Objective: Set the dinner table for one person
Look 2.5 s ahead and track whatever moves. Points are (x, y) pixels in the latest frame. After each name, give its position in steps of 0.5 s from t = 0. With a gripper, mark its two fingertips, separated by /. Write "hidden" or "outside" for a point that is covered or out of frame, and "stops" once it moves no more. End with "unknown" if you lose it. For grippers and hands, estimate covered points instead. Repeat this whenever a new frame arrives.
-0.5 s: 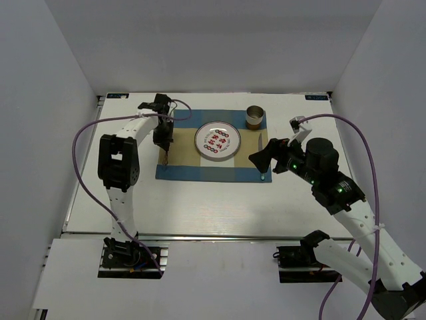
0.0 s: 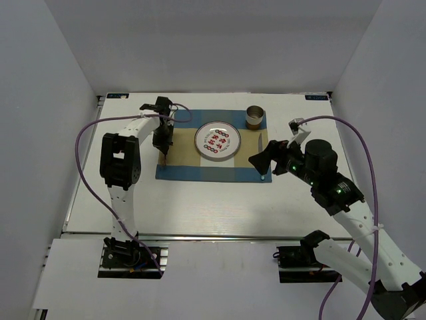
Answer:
robot's left gripper: (166, 153)/(166, 153) (169, 157)/(169, 157) (168, 158)/(169, 158) (166, 157)/(169, 158) (163, 155)/(170, 155) (131, 134)/(155, 129)
robot's right gripper: (250, 157)/(267, 154) (250, 158)/(268, 154) (251, 158)/(269, 155) (251, 158)/(269, 155) (251, 158)/(269, 155) (269, 150)/(292, 149)

